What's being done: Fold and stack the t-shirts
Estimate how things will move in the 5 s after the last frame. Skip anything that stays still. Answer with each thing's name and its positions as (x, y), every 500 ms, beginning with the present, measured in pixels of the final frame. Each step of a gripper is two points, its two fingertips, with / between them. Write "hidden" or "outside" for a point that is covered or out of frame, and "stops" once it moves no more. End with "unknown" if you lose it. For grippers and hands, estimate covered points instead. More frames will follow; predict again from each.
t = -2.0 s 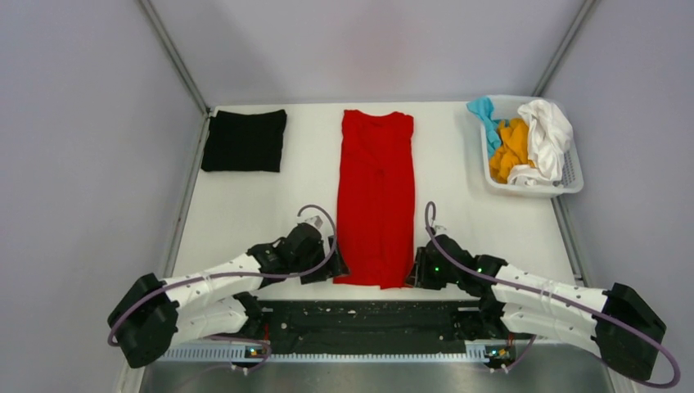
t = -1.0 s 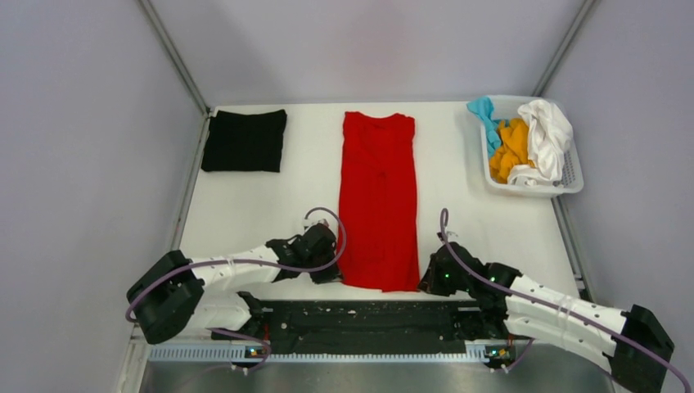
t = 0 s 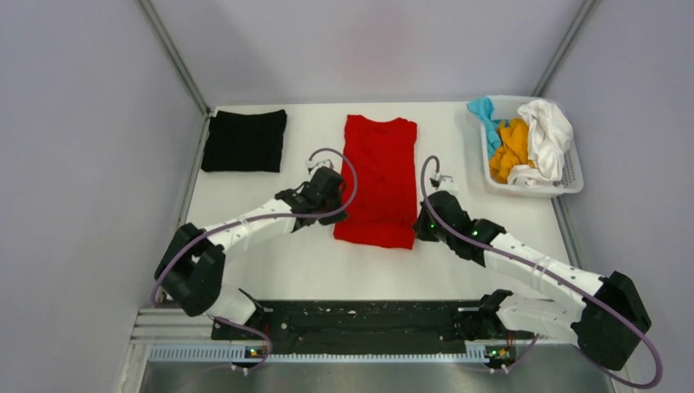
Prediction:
red t-shirt: (378, 182) (377, 174) (377, 170) (377, 170) (377, 170) (377, 170) (377, 173) (375, 181) (369, 200) (367, 200) (367, 193)
robot's left gripper: (345, 216)/(345, 216) (343, 182)/(343, 182) (347, 173)/(347, 173) (333, 173)/(358, 165) (318, 213)/(343, 203) (330, 216)/(345, 209) (339, 211)/(342, 210) (339, 213)/(339, 213) (329, 233)/(329, 233) (321, 201)/(321, 201) (326, 166)/(326, 166)
robot's right gripper: (414, 226)/(414, 226) (413, 185)/(413, 186) (415, 177)/(416, 177) (403, 167)/(432, 171) (403, 205)/(429, 211) (403, 219)/(416, 224) (406, 221)/(414, 224) (407, 228)/(408, 229) (411, 241)/(411, 241) (412, 203)/(412, 203) (415, 175)/(415, 176)

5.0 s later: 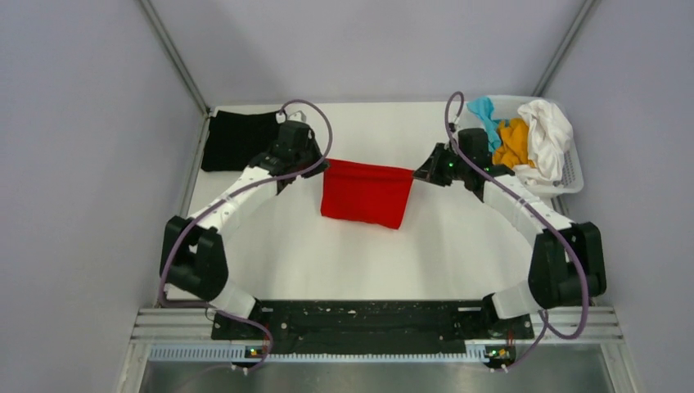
red t-shirt: (367, 192) (366, 191) (365, 191) (366, 192) (366, 193) (367, 193) (372, 193) (334, 180) (283, 145) (273, 135) (268, 130)
robot's left gripper: (326, 164)/(326, 164) (323, 172)/(341, 163) (325, 166)/(348, 154) (341, 195)/(361, 182) (326, 193)/(349, 181) (319, 197)/(341, 187) (343, 189)/(344, 189) (308, 166)/(308, 166) (265, 117)/(265, 118) (263, 99)/(263, 99) (246, 100)/(246, 101)
robot's right gripper: (415, 175)/(415, 175) (402, 166)/(420, 174) (378, 174)/(395, 176) (374, 209)/(388, 217) (389, 201)/(408, 207) (420, 196)/(446, 204) (428, 200)/(455, 207) (433, 199)/(461, 207) (437, 199)/(467, 207) (440, 199)/(470, 207) (444, 200)/(475, 208)

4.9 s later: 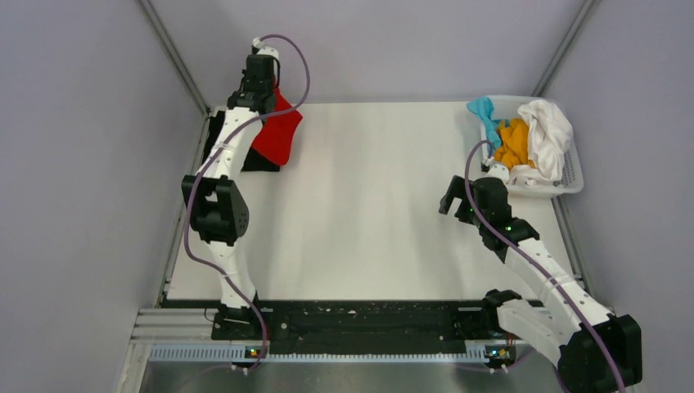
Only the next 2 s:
red t-shirt: (270, 129) (256, 136) (251, 136) stops
robot's left gripper: (250, 99)/(250, 99) (227, 119)/(227, 119) (202, 128)/(229, 122) (229, 127)/(256, 113) (276, 215)/(304, 206)

